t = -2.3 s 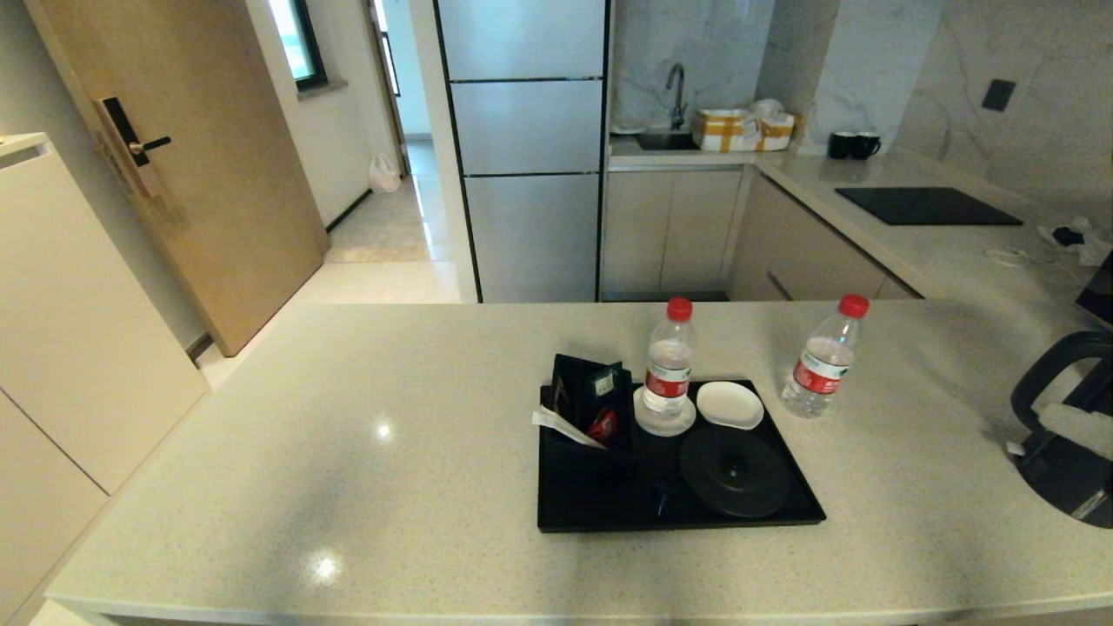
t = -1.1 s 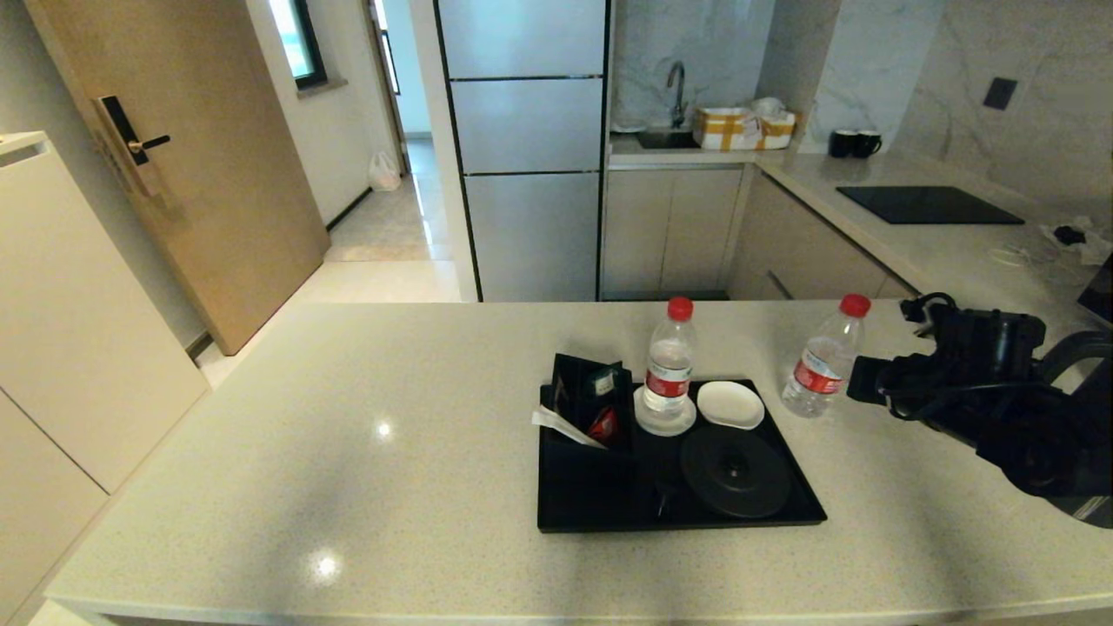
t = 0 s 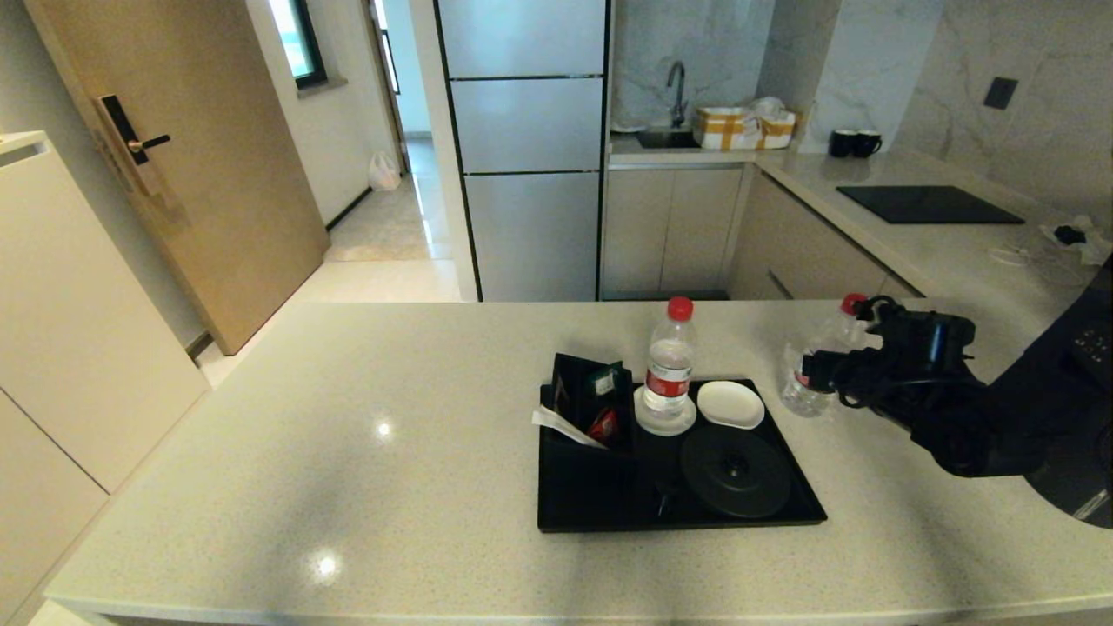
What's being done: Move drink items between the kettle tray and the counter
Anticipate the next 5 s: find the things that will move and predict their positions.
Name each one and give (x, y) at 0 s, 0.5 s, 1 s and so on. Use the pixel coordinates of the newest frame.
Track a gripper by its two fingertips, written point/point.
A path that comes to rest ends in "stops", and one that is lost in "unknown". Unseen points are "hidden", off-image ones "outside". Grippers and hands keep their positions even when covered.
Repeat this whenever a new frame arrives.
clear water bottle with red cap: (823, 360) (822, 358) (821, 351) (805, 333) (781, 345) (756, 357) (752, 362) stops
robot's right gripper: (786, 350)/(848, 355) (789, 351)/(836, 356) (802, 345)/(833, 348) (769, 330)/(802, 331) (736, 354)/(768, 353) (728, 357)/(759, 356) (725, 364)/(756, 363) (720, 367)/(765, 366) (720, 358)/(778, 356) (769, 329)/(843, 331) (863, 371)/(948, 397)

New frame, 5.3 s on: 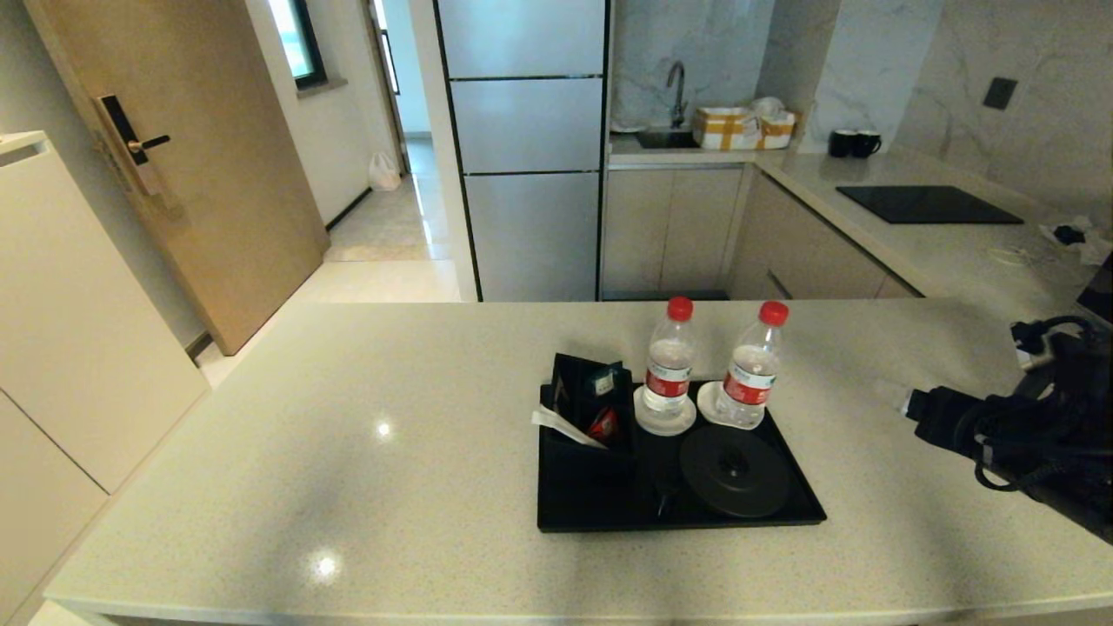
robot's right gripper: (869, 384)/(955, 410) (896, 391)/(943, 406) (960, 387)/(963, 388) (988, 383)/(990, 384) (988, 390)/(1024, 403) (1015, 388)/(1096, 413) (999, 386)/(1090, 416) (987, 374)/(1078, 405) (972, 369)/(1062, 399) (967, 355)/(1055, 385) (967, 350)/(1055, 380)

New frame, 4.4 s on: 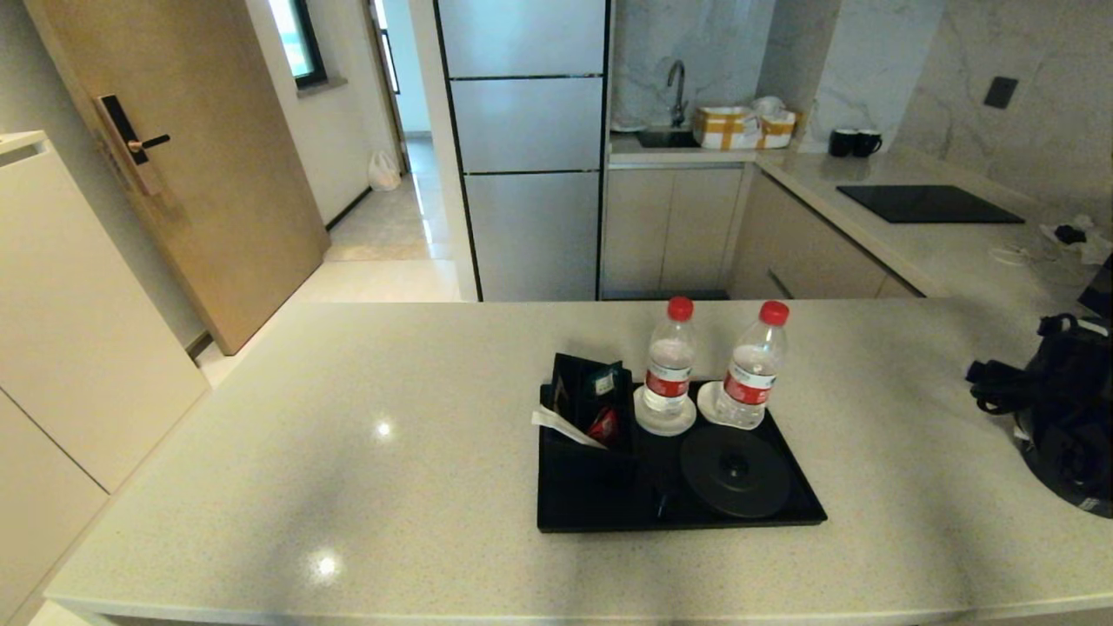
black electric kettle: (1101, 423) (1103, 423) (1103, 423) (1103, 421) (1101, 421) (1089, 419) (1055, 421) (1018, 424) (1001, 404) (986, 380) (948, 374)
robot's right gripper: (966, 358)/(1055, 388) (968, 350)/(1056, 380) (968, 348)/(1054, 379) (984, 356)/(1038, 376) (1003, 362)/(1020, 368) (986, 373)/(1004, 379) (929, 376)/(946, 380) (909, 376)/(927, 378) (892, 365)/(910, 366) (877, 344)/(895, 343) (818, 343)/(836, 340)

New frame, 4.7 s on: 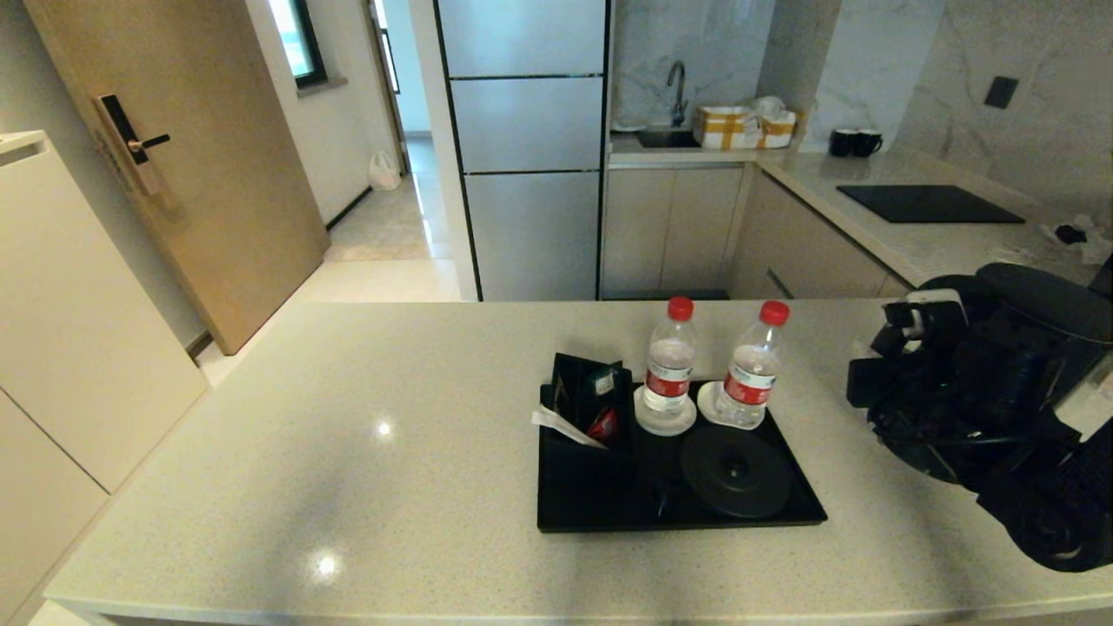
black electric kettle: (981, 372) (932, 374) (884, 376) (842, 382) (806, 389) (783, 395) (777, 400) (771, 405) (764, 407) stops
robot's right gripper: (858, 341)/(876, 340) (797, 351)/(815, 347) (752, 375)/(770, 370) (712, 382)/(729, 376) (678, 388)/(695, 382) (661, 408)/(678, 402) (656, 429)/(671, 423) (647, 415)/(663, 409) (642, 419)/(658, 413) (651, 435)/(666, 429) (665, 434)/(681, 429)

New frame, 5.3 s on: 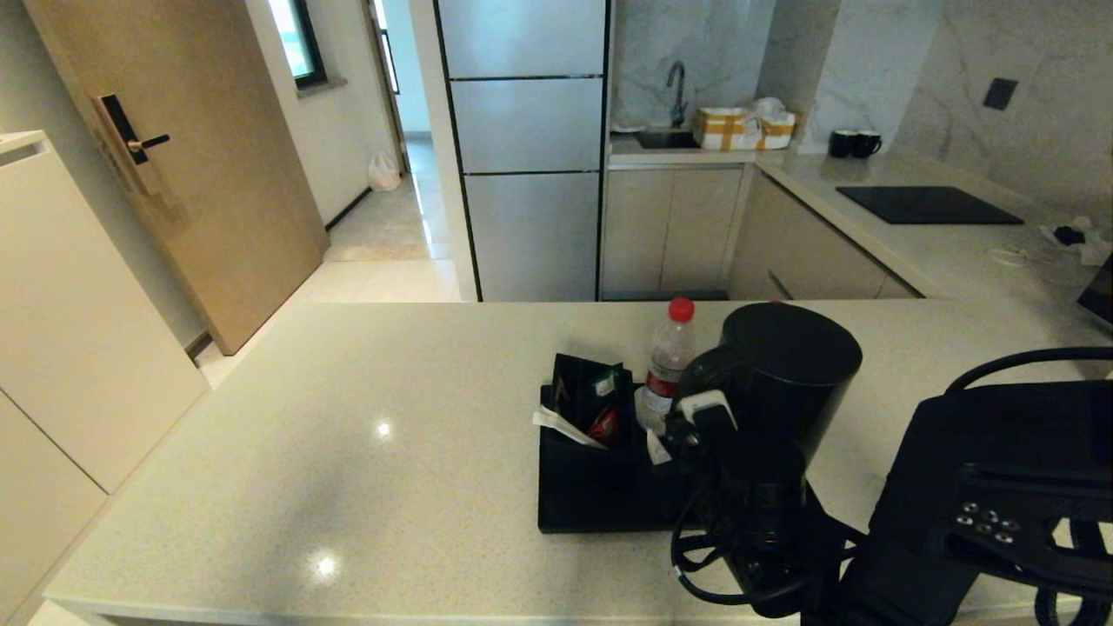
robot's right gripper: (657, 435)/(696, 423) (646, 441)/(710, 420) (644, 442)/(718, 417) (653, 450)/(732, 420) (670, 466)/(752, 430) (682, 445)/(768, 408) (735, 399)/(771, 385) (871, 332)/(874, 331) outside outside outside

